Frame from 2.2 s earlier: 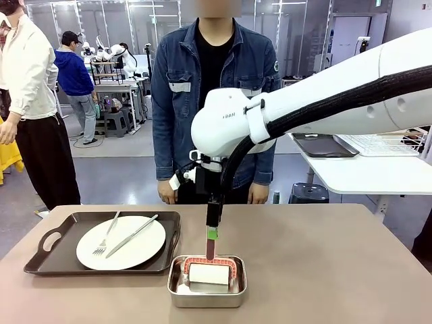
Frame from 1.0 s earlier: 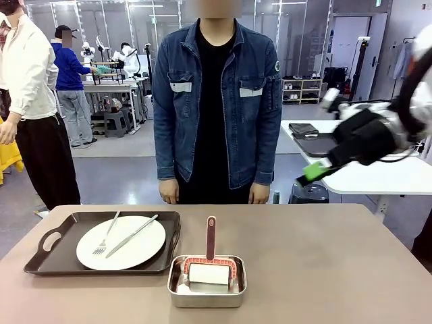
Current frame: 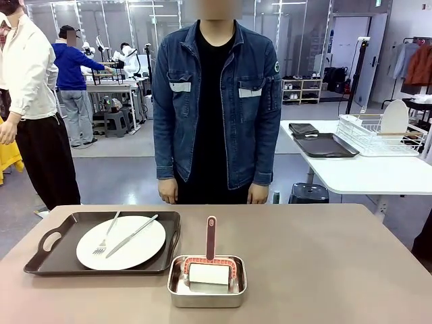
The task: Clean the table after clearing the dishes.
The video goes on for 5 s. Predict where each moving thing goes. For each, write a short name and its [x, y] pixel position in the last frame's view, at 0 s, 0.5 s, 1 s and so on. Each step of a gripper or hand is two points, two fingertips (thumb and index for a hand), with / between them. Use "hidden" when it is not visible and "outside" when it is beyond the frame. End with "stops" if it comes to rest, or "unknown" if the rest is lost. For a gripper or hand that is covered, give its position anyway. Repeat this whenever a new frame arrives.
dark serving tray: [108, 244] [108, 244] [108, 244] [108, 244] [115, 238] [152, 212] [234, 169] [282, 141] [299, 138] [311, 140] [323, 143]
white plate: [121, 242] [121, 242] [121, 242] [121, 242] [128, 237] [162, 209] [236, 166] [281, 138] [298, 135] [310, 138] [321, 141]
metal fork: [107, 235] [107, 235] [107, 235] [107, 235] [113, 230] [144, 206] [226, 168] [279, 140] [297, 137] [310, 140] [322, 142]
metal table knife: [132, 236] [132, 236] [132, 236] [132, 236] [138, 231] [167, 206] [237, 164] [281, 136] [298, 134] [310, 137] [322, 140]
hand on the left: [176, 199]/[172, 203] [176, 199]/[172, 203] [162, 196]/[161, 203] [84, 205]/[75, 208] [60, 222]/[52, 230] [94, 201]/[91, 215] [202, 167]/[202, 182] [281, 141]/[283, 153] [306, 137]/[307, 149] [321, 140]/[320, 150] [335, 142]/[333, 151]
hand on the right: [248, 201]/[253, 205] [248, 201]/[254, 205] [237, 196]/[238, 201] [201, 208]/[206, 223] [178, 214]/[184, 230] [201, 189]/[204, 200] [238, 145]/[247, 152] [264, 122]/[271, 126] outside outside outside
robot's left gripper: outside outside outside outside outside outside outside [41, 172]/[32, 193] [144, 152]/[127, 164] [190, 167]/[173, 167] [201, 173]/[193, 170]

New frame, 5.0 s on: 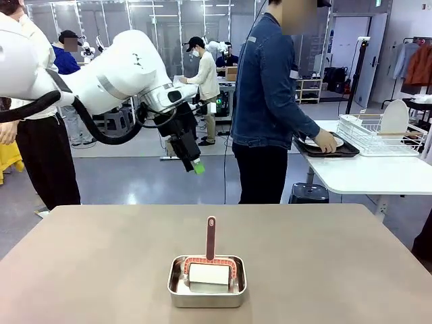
pink lint roller: [210, 262] [210, 262] [210, 262] [210, 262] [210, 262] [210, 262] [209, 263] [201, 253] [180, 225] [159, 197] [128, 226]
metal fork: [322, 142] [324, 142] [325, 142] [323, 126] [321, 110] [318, 102] [315, 107] [319, 111] [335, 115] [352, 119] [357, 121]
dark gray cloth: hidden [303, 128] hidden hidden hidden [315, 107] [312, 111] [308, 113] [303, 112] [298, 112] [297, 114]
hand on the left: [335, 142]/[333, 151] [325, 140]/[322, 148] [324, 139]/[320, 144] [322, 124]/[318, 130] [319, 109]/[317, 115] [317, 101]/[315, 107] [315, 103]/[313, 109] [321, 105]/[319, 112] [340, 108]/[337, 114] [359, 111]/[354, 116] [345, 125]/[340, 131]
hand on the right: outside [304, 122]/[307, 126] outside outside outside [313, 100]/[319, 106] outside outside outside outside outside
robot's left gripper: [201, 173]/[193, 170] [210, 204]/[208, 195] [212, 218]/[216, 206] [213, 217]/[216, 205] [217, 231]/[220, 221] [213, 243]/[217, 234] [213, 247]/[215, 244] [212, 248]/[213, 246] [215, 217]/[215, 215] [167, 168]/[163, 169] [112, 212]/[106, 215]

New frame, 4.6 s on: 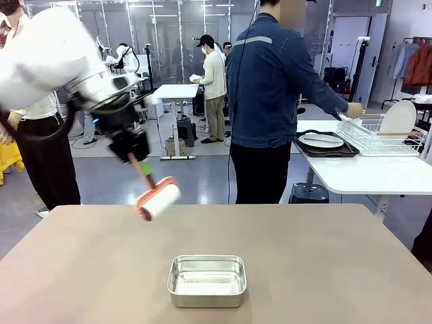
pink lint roller: [155, 191] [121, 235] [121, 234] [130, 235] [143, 237] [132, 244] [114, 250] [69, 252] [24, 255] [18, 209] [22, 207]
metal table knife: [322, 140] [322, 140] [322, 140] [308, 121] hidden hidden hidden hidden [351, 88] [352, 113] [355, 117]
dark gray cloth: [297, 111] [297, 115] hidden hidden [313, 109] [312, 105] [312, 102] hidden hidden [295, 109] hidden
hand on the left: [362, 111]/[358, 117] [341, 128]/[335, 135] [325, 140]/[321, 144] [326, 113]/[320, 122] [315, 105]/[312, 113] [315, 103]/[312, 110] [319, 99]/[316, 106] [337, 91]/[336, 97] [355, 83]/[355, 89] [360, 107]/[356, 113] [349, 132]/[344, 140]
robot's left gripper: [149, 173]/[144, 174] [112, 219]/[106, 222] [112, 218]/[106, 220] [119, 220]/[114, 223] [131, 226]/[127, 230] [129, 235]/[126, 239] [101, 238]/[98, 242] [49, 242]/[46, 245] [10, 242]/[5, 245] outside [4, 193]/outside

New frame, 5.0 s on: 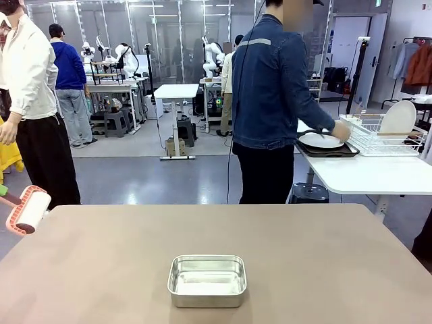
pink lint roller: [22, 207] [22, 206] [78, 209] [161, 220] [193, 250] [198, 260] [200, 263] stops
white plate: [321, 141] [317, 134] [314, 128] [315, 124] [331, 122] [332, 120] [339, 113] [356, 115] [374, 120] [389, 123] [389, 123]
dark gray cloth: hidden hidden hidden [321, 112] [314, 117] [310, 120] [310, 121] hidden hidden hidden [304, 119]
hand on the left: [349, 132]/[344, 140] [339, 136]/[335, 142] [330, 129]/[326, 136] [325, 118]/[323, 126] [333, 119]/[333, 125] [332, 116]/[338, 121] [339, 112]/[342, 117] [359, 108]/[362, 113] [382, 105]/[387, 110] [390, 109]/[393, 115] [333, 146]/[328, 155]
robot's left gripper: [4, 193]/outside [2, 192]/outside [50, 187]/[46, 188] [161, 201]/[159, 199] [191, 231]/[191, 228] [200, 242]/[200, 238] [204, 246]/[204, 242] [202, 250]/[202, 241] [199, 246]/[201, 229] stops

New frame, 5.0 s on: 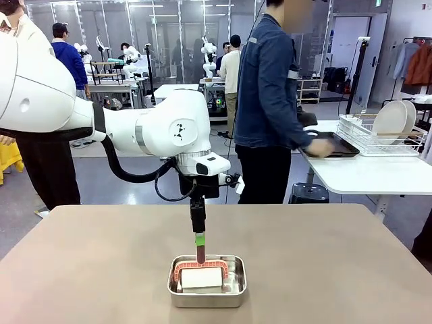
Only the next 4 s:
dark gray cloth: [304, 119] [304, 129] stops
hand on the left: [333, 146]/[328, 155] [269, 169]/[264, 176] [281, 167]/[274, 173] [275, 168]/[268, 174] [263, 168]/[258, 174] [198, 177]/[195, 184] [155, 184]/[153, 190] [166, 185]/[165, 191] [186, 195]/[184, 200]
hand on the right: outside [297, 123]/[303, 126] [294, 122]/[300, 124] outside [271, 155]/[272, 159] [255, 167]/[256, 173] [241, 180]/[243, 187] [242, 193]/[244, 199] [258, 198]/[261, 203]
robot's left gripper: [201, 244]/[202, 227] [194, 221]/[193, 208] [128, 166]/[120, 166] [20, 169]/[6, 179] outside outside stops

